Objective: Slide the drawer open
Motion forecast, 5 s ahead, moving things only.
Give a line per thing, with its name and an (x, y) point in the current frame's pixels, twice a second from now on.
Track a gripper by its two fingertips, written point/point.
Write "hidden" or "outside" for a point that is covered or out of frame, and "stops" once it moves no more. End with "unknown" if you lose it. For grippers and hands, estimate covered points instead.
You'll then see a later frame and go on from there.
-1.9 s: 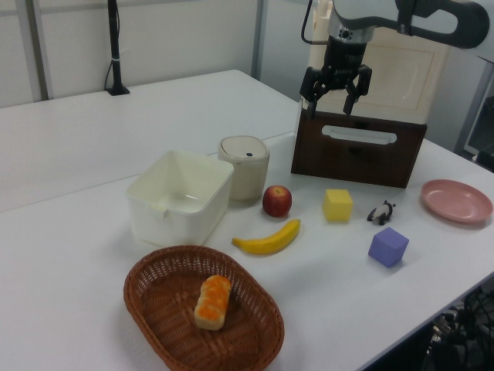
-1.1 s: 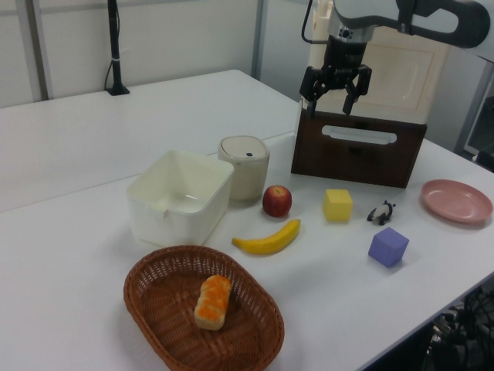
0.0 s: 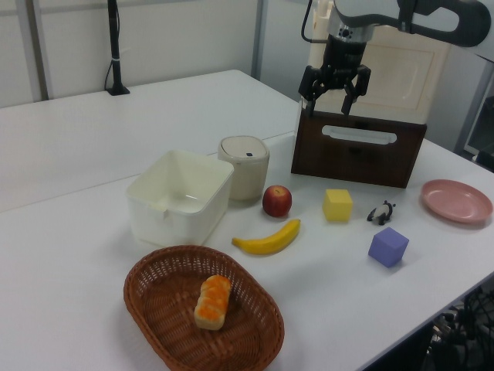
gripper: (343, 113)/(309, 115) (343, 113)/(309, 115) (343, 113)/(309, 115) (342, 115)/(308, 116) (347, 111)/(321, 119) (348, 109)/(337, 124) (348, 108)/(343, 126) (360, 112)/(360, 132) (359, 119)/(359, 140) (354, 124)/(352, 146) (358, 122)/(357, 145)

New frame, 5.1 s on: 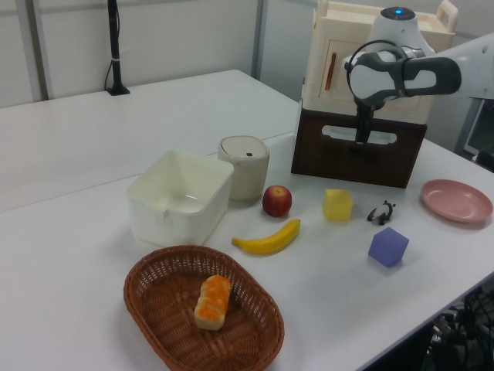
gripper: (359, 123)/(357, 146) (361, 124)/(359, 147) (361, 129)/(360, 152) (363, 130)/(361, 153) (361, 130)/(359, 153) (361, 133)/(360, 155) (361, 137)/(360, 159) (360, 144)/(359, 155) (359, 145)/(359, 154) stops

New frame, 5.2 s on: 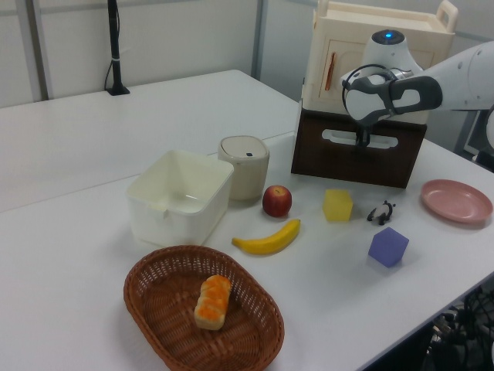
dark brown drawer with white handle: (360, 136) (360, 137) (360, 139) (361, 143) (361, 146) stops
gripper: (359, 144)/(359, 149) (358, 146)/(358, 150) (358, 149)/(358, 152) (358, 160)/(358, 163) (357, 163)/(357, 166) (355, 169)/(356, 172) (354, 170)/(354, 173) (349, 168)/(350, 176) (345, 149)/(347, 173) (346, 125)/(347, 148) (347, 114)/(346, 135)

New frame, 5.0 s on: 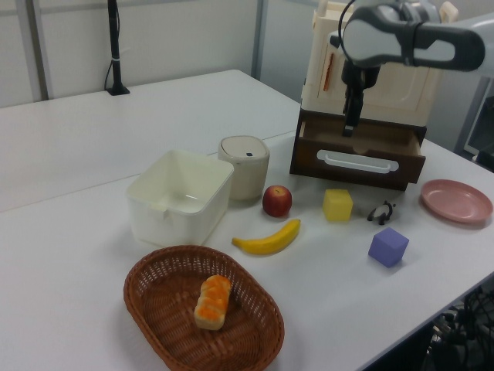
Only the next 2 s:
gripper: (348, 113)/(346, 134) (351, 114)/(334, 129) (349, 123)/(318, 131) (352, 123)/(319, 127) (353, 120)/(320, 123)

